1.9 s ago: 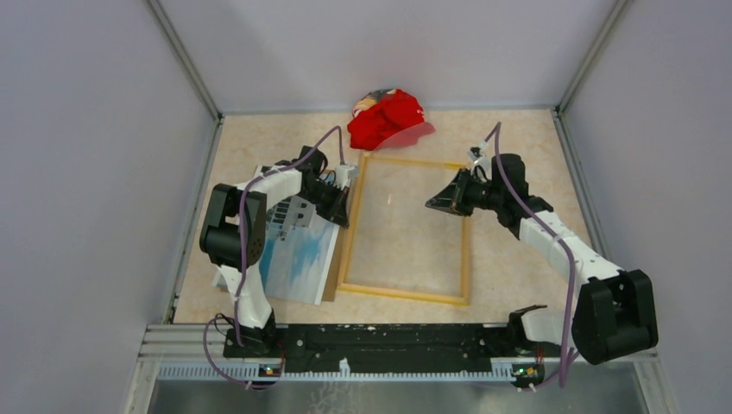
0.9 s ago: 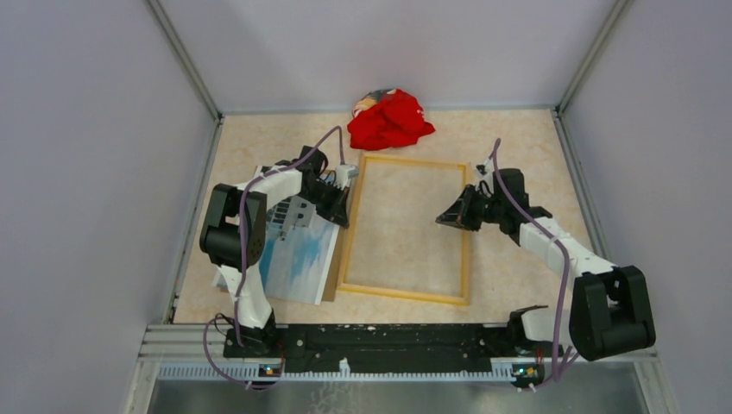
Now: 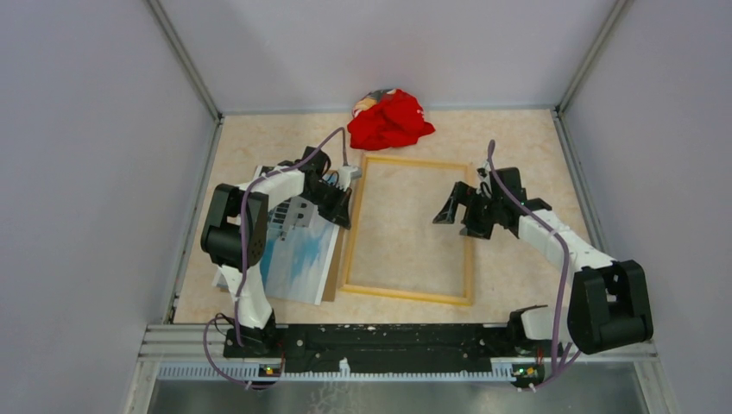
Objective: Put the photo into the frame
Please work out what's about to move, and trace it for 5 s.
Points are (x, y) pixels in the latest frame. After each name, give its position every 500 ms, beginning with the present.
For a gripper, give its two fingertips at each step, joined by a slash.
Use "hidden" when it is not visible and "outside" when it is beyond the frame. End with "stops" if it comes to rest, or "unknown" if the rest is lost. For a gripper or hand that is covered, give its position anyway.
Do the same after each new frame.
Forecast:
robot's left gripper: (350, 227)/(350, 227) (350, 227)/(350, 227) (350, 227)/(350, 227) (353, 229)/(353, 229) (360, 227)/(360, 227) (308, 188)/(317, 192) (228, 207)/(242, 209) (212, 216)/(231, 218) (218, 220)/(234, 222) (226, 222)/(236, 224) (238, 228)/(246, 229)
robot's right gripper: (435, 221)/(460, 232) (440, 226)/(467, 236) (446, 223)/(474, 234) (459, 212)/(483, 228) (467, 201)/(491, 219) (377, 189)/(405, 194) (327, 215)/(355, 214) (328, 215)/(356, 215) (332, 213)/(359, 217) (327, 212)/(353, 218) (322, 209)/(347, 216)

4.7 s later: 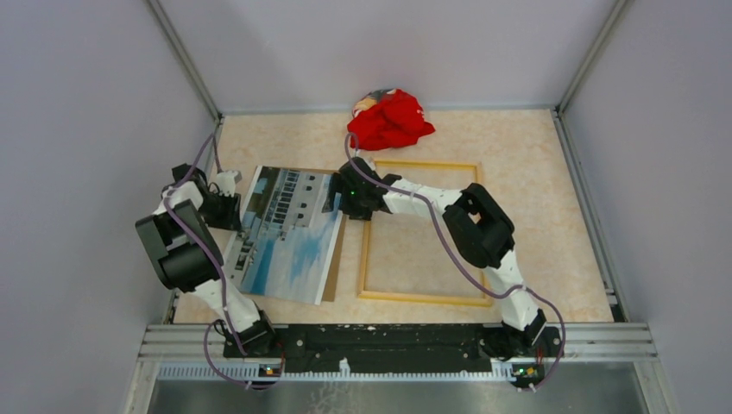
photo of building and sky: (287, 233) (289, 232) (294, 234) (294, 234) (294, 234) (293, 236) (319, 221) (360, 202) (481, 192) (471, 216) (431, 218)
robot's left gripper: (233, 228)/(242, 229) (239, 228)/(247, 229) (242, 226)/(250, 228) (242, 226)/(250, 228) (242, 226)/(250, 228) (242, 226)/(250, 228) (238, 222)/(260, 228) (234, 208)/(259, 215) (237, 209)/(263, 217) (239, 214)/(265, 221) (240, 214)/(266, 222)
robot's right gripper: (324, 211)/(350, 217) (324, 207)/(348, 214) (338, 188)/(361, 197) (337, 185)/(357, 194) (342, 192)/(353, 198) (347, 200)/(348, 200) (344, 190)/(344, 190) (403, 147)/(403, 147) (488, 131)/(488, 131) (427, 178)/(427, 178) (373, 171)/(373, 171)

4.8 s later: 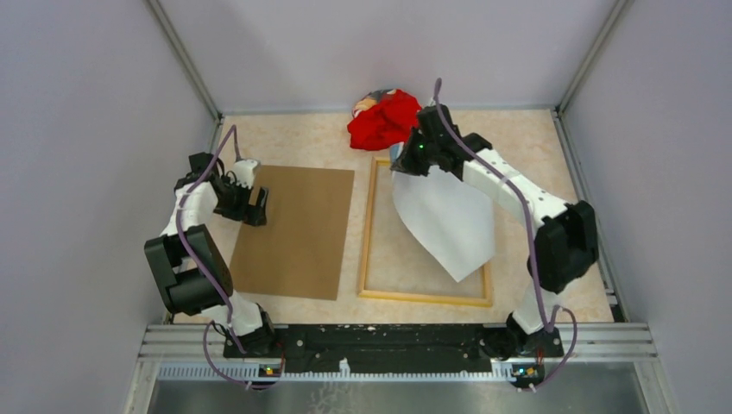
photo of building and sky: (445, 208) (416, 230) (424, 232) stops
robot's left gripper: (240, 214)/(266, 222) (242, 217)/(267, 225) (242, 217)/(267, 225) (243, 216)/(268, 224) (243, 215)/(269, 224) (243, 215)/(269, 224) (240, 215)/(266, 223) (212, 219)/(232, 221) (211, 232)/(224, 232) (217, 226)/(229, 228) (233, 215)/(242, 217)
robot's right gripper: (392, 168)/(393, 168) (373, 174)/(373, 174) (398, 170)/(398, 170) (407, 173)/(407, 173) (397, 166)/(411, 183) (387, 164)/(410, 186) (376, 166)/(400, 185) (327, 201)/(358, 209) (320, 230)/(350, 233) (319, 227)/(349, 232) (317, 221)/(344, 229)

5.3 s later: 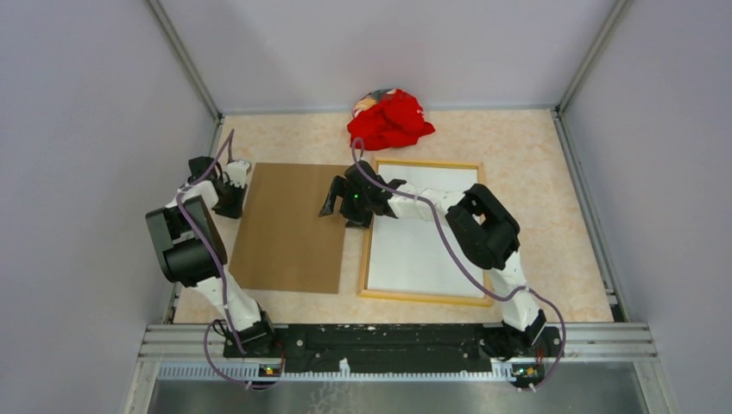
brown backing board: (293, 226) (290, 226) (285, 222) (282, 210) (298, 212) (341, 191) (391, 160) (420, 141) (401, 158) (394, 184) (392, 193)
robot's left gripper: (239, 215)/(244, 216) (241, 213)/(243, 214) (236, 209)/(238, 210) (258, 213)/(260, 214) (263, 214)/(270, 218) (258, 205)/(280, 213) (260, 197)/(283, 203) (287, 161)/(304, 179) (292, 118)/(304, 161) (292, 144)/(303, 190) (288, 149)/(301, 196)
robot's right gripper: (320, 215)/(344, 225) (319, 216)/(341, 225) (311, 219)/(328, 227) (290, 192)/(303, 197) (306, 202)/(311, 204) (326, 197)/(326, 197) (398, 143)/(398, 143) (444, 143)/(444, 143) (422, 166)/(422, 166) (434, 191)/(434, 190) (432, 198)/(432, 198)

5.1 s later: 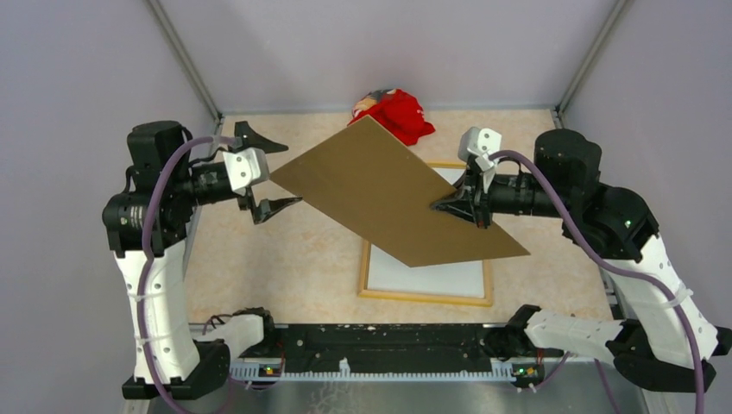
brown backing board: (391, 196) (389, 198) (382, 183) (357, 152) (339, 132) (336, 122) (333, 112) (340, 112) (381, 122) (414, 172) (431, 214)
robot's left gripper: (288, 149)/(301, 196) (296, 163)/(303, 200) (299, 195)/(299, 195) (286, 165)/(286, 165) (281, 167)/(281, 167) (276, 156)/(276, 156) (275, 156)/(275, 156) (273, 153)/(280, 169) (272, 147)/(286, 182) (289, 160)/(305, 196) (298, 181)/(312, 212)
robot's right gripper: (431, 202)/(431, 202) (428, 205)/(428, 204) (414, 191)/(425, 161) (422, 159)/(453, 122) (418, 134)/(452, 141) (413, 135)/(429, 154) (391, 114)/(394, 122) (383, 115)/(383, 115) (416, 121)/(416, 121) (466, 181)/(466, 182) (468, 206)/(468, 206)

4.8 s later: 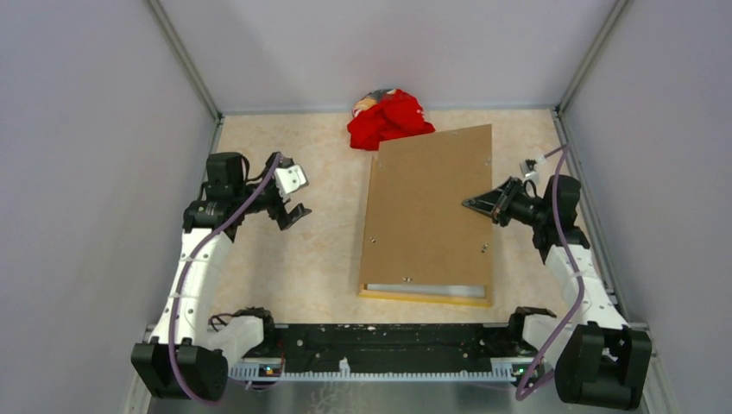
brown backing board: (430, 209) (432, 218) (432, 216) (431, 218) (428, 218) (426, 218) (425, 220) (426, 221) (424, 223) stops
robot's right gripper: (465, 201)/(465, 201) (465, 211)/(466, 211) (465, 208)/(465, 208) (462, 210)/(462, 210) (459, 208)/(459, 208) (455, 207)/(455, 207) (452, 205)/(458, 213) (447, 204)/(468, 217) (444, 210)/(469, 222) (441, 209)/(471, 215) (447, 212)/(481, 214)

